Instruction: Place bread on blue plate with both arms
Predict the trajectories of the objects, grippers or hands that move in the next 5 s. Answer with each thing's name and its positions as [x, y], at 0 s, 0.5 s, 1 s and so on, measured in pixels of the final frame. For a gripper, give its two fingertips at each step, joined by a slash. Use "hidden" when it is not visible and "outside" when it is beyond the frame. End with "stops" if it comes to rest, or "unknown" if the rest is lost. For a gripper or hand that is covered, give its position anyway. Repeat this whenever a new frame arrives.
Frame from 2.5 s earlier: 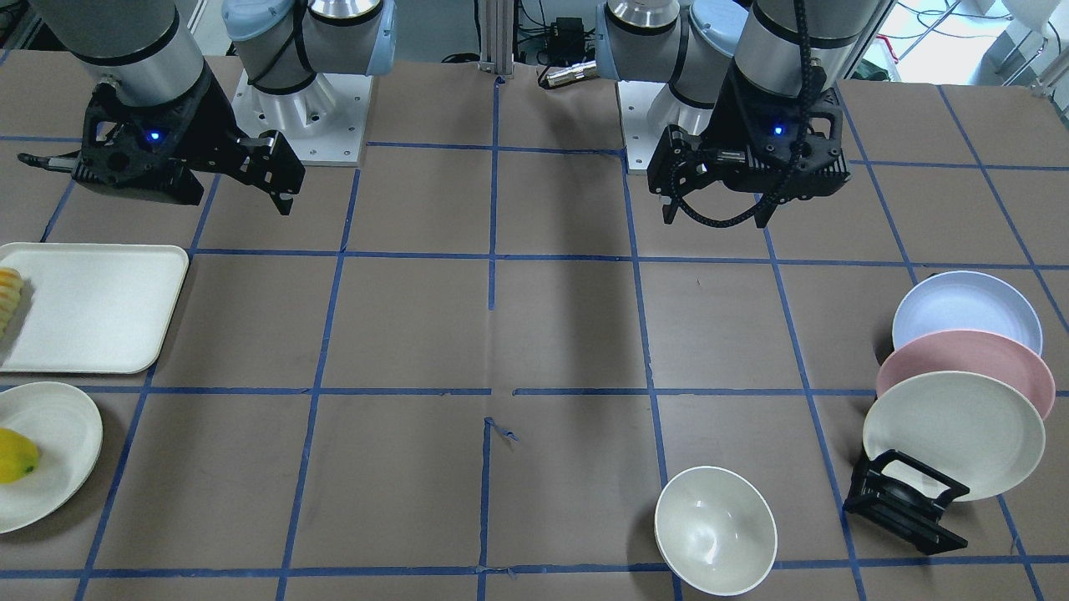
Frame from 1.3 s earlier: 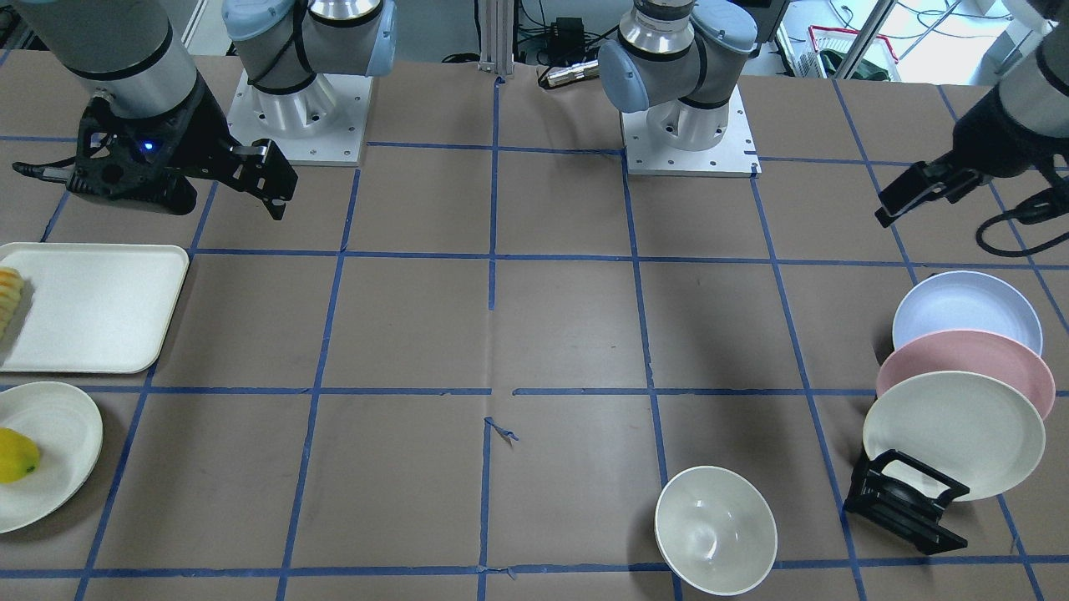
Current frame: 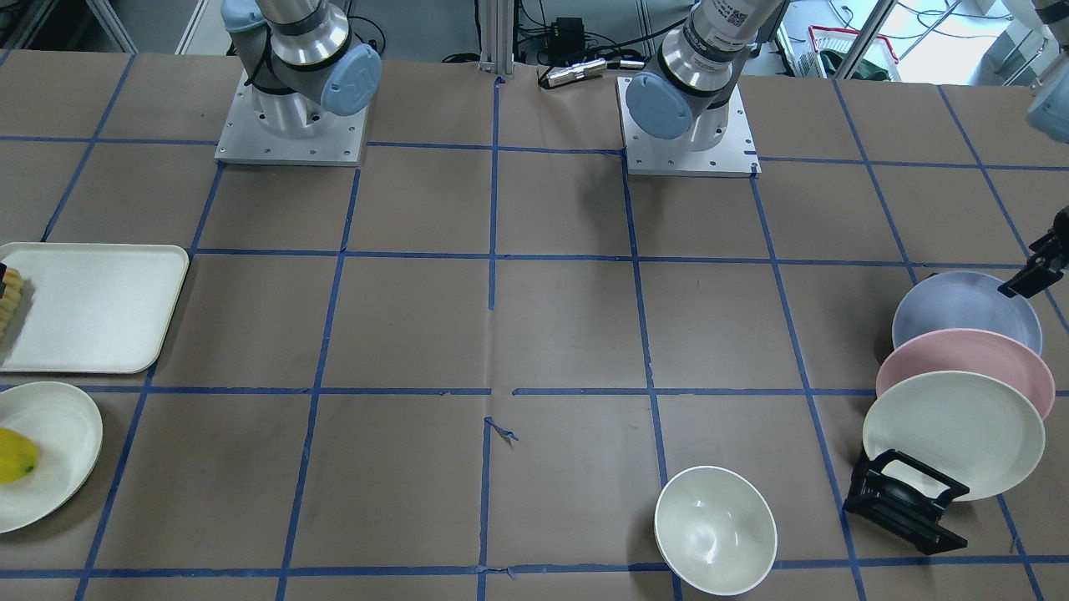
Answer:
blue plate: [967, 322] [967, 322] [967, 322] [966, 325] [965, 326] [965, 326] [947, 280] [928, 234] [909, 188] [793, 229] [667, 278]
ridged yellow bread: [2, 302] [2, 302] [2, 302] [2, 302] [2, 300] [3, 297] [16, 285] [28, 273] [41, 262] [123, 260] [211, 260]
robot's left gripper: [1034, 254]/[1005, 293] [1018, 281]/[992, 315] [1010, 289]/[991, 313] [1007, 294]/[994, 311] [1003, 299]/[997, 305] [1002, 299]/[1001, 301] [1012, 285]/[1012, 285] [1016, 242]/[1016, 242] [963, 147]/[963, 147] [861, 161]/[861, 161] [732, 244]/[732, 244]
robot's right gripper: outside outside outside outside [5, 325]/outside outside outside outside [37, 274]/[28, 274] [114, 277]/[105, 276] [207, 275]/[198, 274]

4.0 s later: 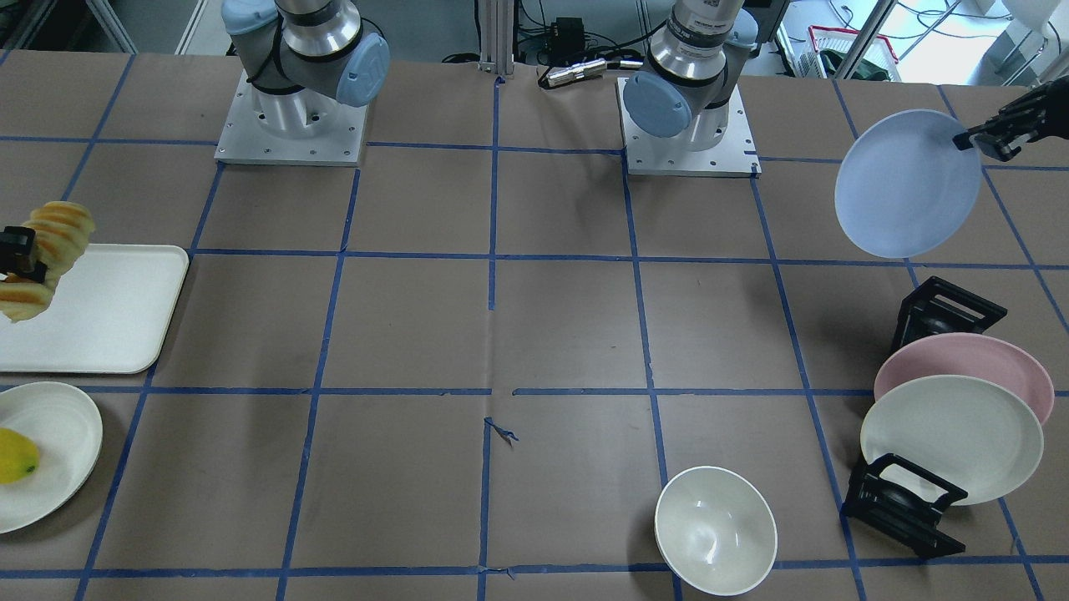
blue plate: [907, 184] [781, 233] [658, 282] [593, 307] [528, 333] [479, 353] stops
ridged yellow bread: [42, 260] [131, 260] [218, 261] [265, 280] [312, 298] [359, 319] [404, 344] [452, 353] [492, 350] [486, 346] [481, 342]
robot's left gripper: [956, 145]/[956, 145] [850, 165]/[850, 165] [720, 251]/[720, 251] [599, 309]/[599, 309] [548, 329]/[548, 329] [551, 340]/[547, 341] [646, 329]/[589, 337] [752, 261]/[676, 268] [758, 237]/[676, 240] [766, 238]/[683, 238] [779, 226]/[697, 218]
robot's right gripper: [42, 275]/[33, 274] [122, 276]/[113, 276] [215, 275]/[206, 274] [270, 283]/[261, 283] [312, 305]/[304, 305] [363, 331]/[354, 331] [399, 353]/[391, 354] [463, 372]/[456, 372] [493, 362]/[486, 361] [484, 339]/[477, 338] [499, 350]/[458, 345]

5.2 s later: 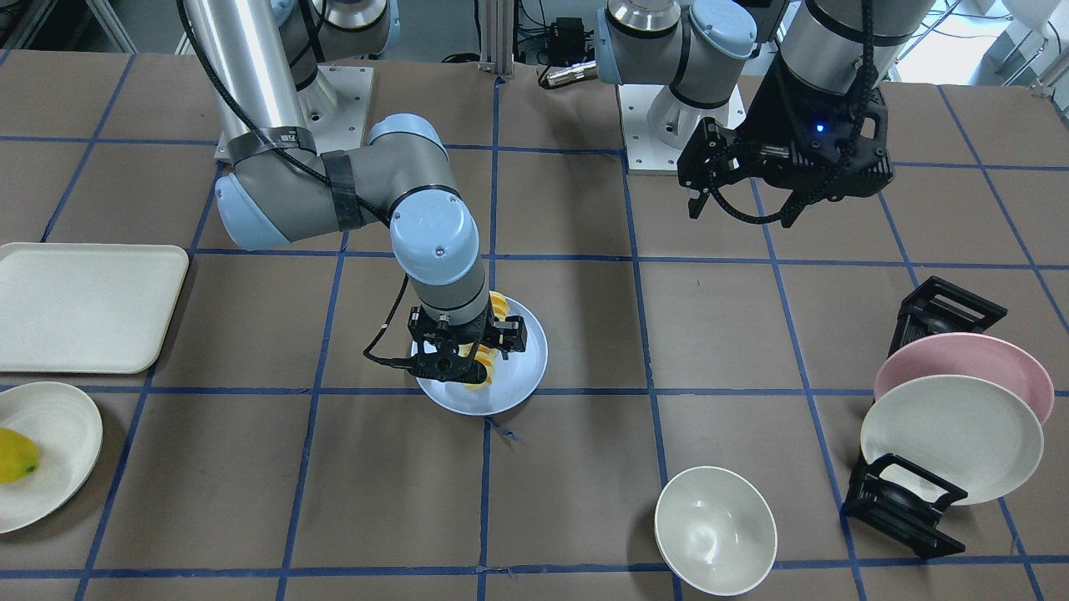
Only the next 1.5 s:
robot's right gripper: [503, 351]/[447, 346] [423, 325]/[356, 318] [317, 253]/[246, 239] [291, 206]/[213, 194]

